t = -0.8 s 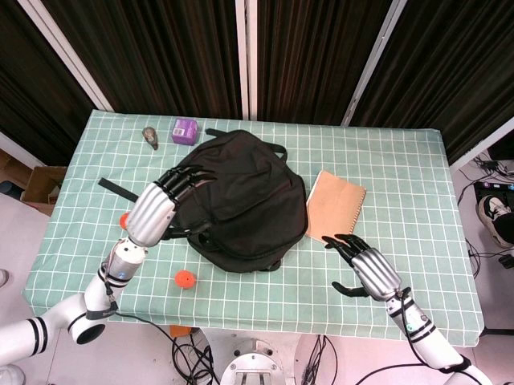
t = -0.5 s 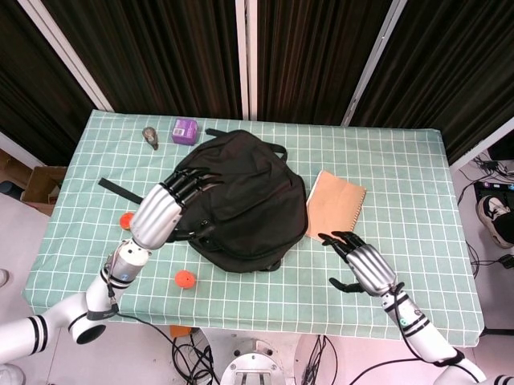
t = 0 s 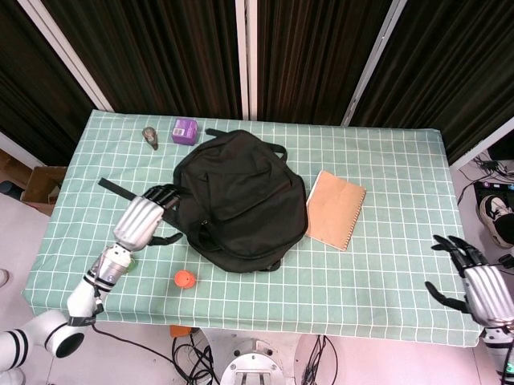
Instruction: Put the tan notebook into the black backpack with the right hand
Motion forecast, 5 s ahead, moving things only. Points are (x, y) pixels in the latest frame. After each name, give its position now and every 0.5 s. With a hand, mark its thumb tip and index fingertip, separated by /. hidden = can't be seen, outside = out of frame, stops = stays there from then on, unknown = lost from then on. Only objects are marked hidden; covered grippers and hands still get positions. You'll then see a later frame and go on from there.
tan spiral notebook: (333, 210) (333, 210) (333, 210) (333, 210) (333, 210) (333, 210) (326, 206) (310, 197) (302, 189) (315, 198) (325, 210)
black backpack: (239, 201) (239, 201) (239, 201) (239, 205) (237, 206) (236, 207) (235, 206) (227, 201) (221, 197) (222, 201) (224, 210)
left robot hand: (182, 234)/(188, 192) (233, 238)/(243, 225) (243, 235)/(253, 217) (238, 229)/(245, 208) (218, 205)/(217, 184) (210, 195)/(205, 177) (210, 197)/(205, 179) (211, 196)/(206, 178) (209, 195)/(205, 177) (209, 198)/(205, 180) (211, 204)/(207, 186)
right robot hand: (426, 283)/(432, 247) (425, 272)/(431, 236) (428, 272)/(435, 237) (426, 274)/(432, 240) (397, 255)/(390, 218) (362, 242)/(348, 208) (334, 236)/(321, 210) (313, 227)/(301, 206) (302, 220)/(291, 200) (314, 219)/(304, 203) (324, 220)/(316, 209)

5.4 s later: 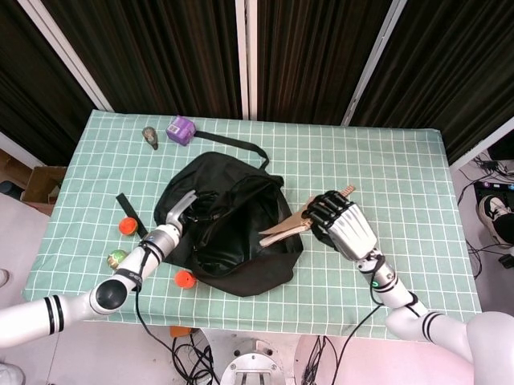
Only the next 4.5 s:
tan spiral notebook: (307, 218) (254, 234) (248, 237) (254, 231) (249, 225) (241, 222) (234, 218) (235, 220) hidden hidden
left robot hand: (218, 217)/(217, 196) (213, 206)/(210, 186) (207, 205)/(204, 187) (207, 209)/(204, 191) (207, 211)/(204, 193) (210, 215)/(208, 196) (212, 215)/(210, 197) (211, 227)/(210, 203) (209, 256)/(214, 219) (153, 226)/(158, 197)
right robot hand: (312, 226)/(304, 215) (258, 242)/(247, 236) (249, 251)/(238, 247) (256, 251)/(246, 240) (253, 244)/(239, 225) (255, 235)/(243, 216) (247, 231)/(235, 214) (296, 237)/(282, 205) (400, 257)/(394, 210) (425, 257)/(426, 209)

